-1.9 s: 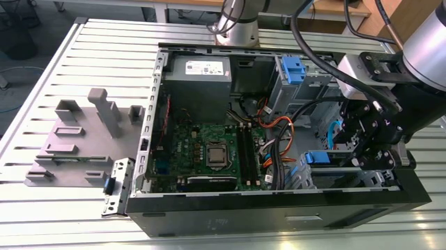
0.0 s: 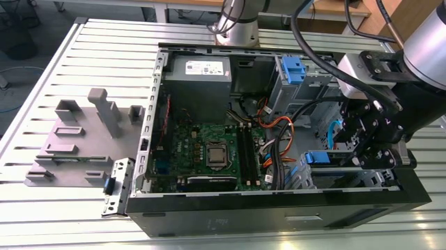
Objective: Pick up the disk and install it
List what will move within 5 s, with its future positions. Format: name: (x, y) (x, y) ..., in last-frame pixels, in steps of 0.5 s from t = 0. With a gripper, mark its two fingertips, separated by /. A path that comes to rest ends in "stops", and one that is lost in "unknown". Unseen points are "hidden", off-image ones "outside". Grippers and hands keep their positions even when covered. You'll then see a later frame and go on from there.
black robot gripper: (334, 140)/(341, 164) (335, 140)/(342, 164) (336, 140)/(343, 163) (337, 140)/(344, 163) (338, 140)/(345, 163) (339, 140)/(346, 163) (339, 140)/(346, 163) (339, 139)/(347, 162) (341, 136)/(349, 159) (342, 134)/(350, 156) (342, 133)/(350, 155)

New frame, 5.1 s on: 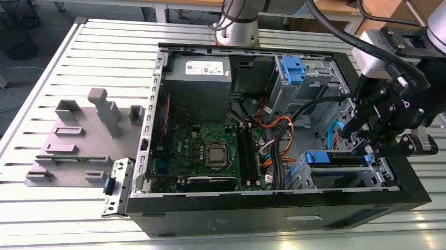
black robot gripper: (341, 133)/(351, 154) (341, 133)/(350, 153) (340, 132)/(349, 153) (339, 132)/(348, 152) (339, 131)/(347, 151) (340, 135)/(346, 149) (341, 139)/(344, 146) (342, 142)/(344, 145) (342, 142)/(344, 145) (340, 144)/(342, 147) (339, 145)/(341, 149)

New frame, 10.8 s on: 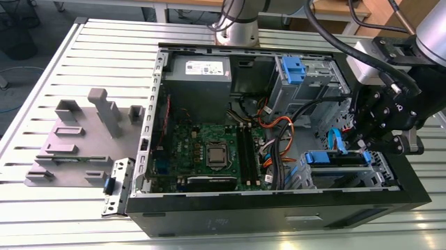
black robot gripper: (346, 143)/(348, 147) (347, 142)/(349, 146) (349, 140)/(351, 144) (352, 137)/(354, 142) (354, 136)/(356, 140) (353, 134)/(355, 138) (353, 131)/(356, 140) (352, 128)/(358, 143) (351, 125)/(359, 146) (354, 125)/(362, 147) (357, 127)/(365, 147)

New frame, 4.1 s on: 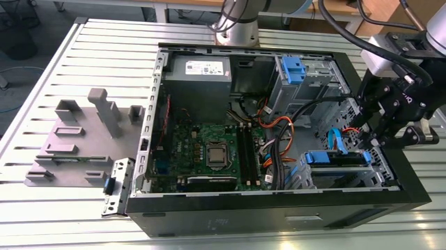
black robot gripper: (351, 124)/(360, 147) (354, 126)/(363, 147) (357, 127)/(365, 147) (357, 127)/(365, 148) (357, 129)/(364, 147) (358, 135)/(361, 141) stops

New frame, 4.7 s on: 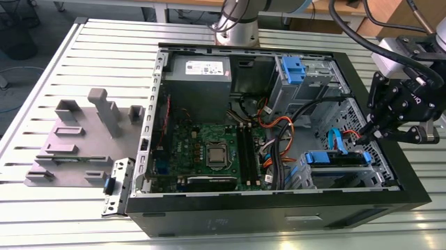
black robot gripper: (360, 135)/(362, 140) (359, 133)/(363, 141) (358, 132)/(363, 142) (357, 133)/(362, 142) (357, 134)/(361, 142) (356, 136)/(358, 141) (356, 137)/(358, 141) (352, 137)/(354, 141) (350, 139)/(352, 143) (351, 142)/(353, 147) (352, 145)/(354, 150)

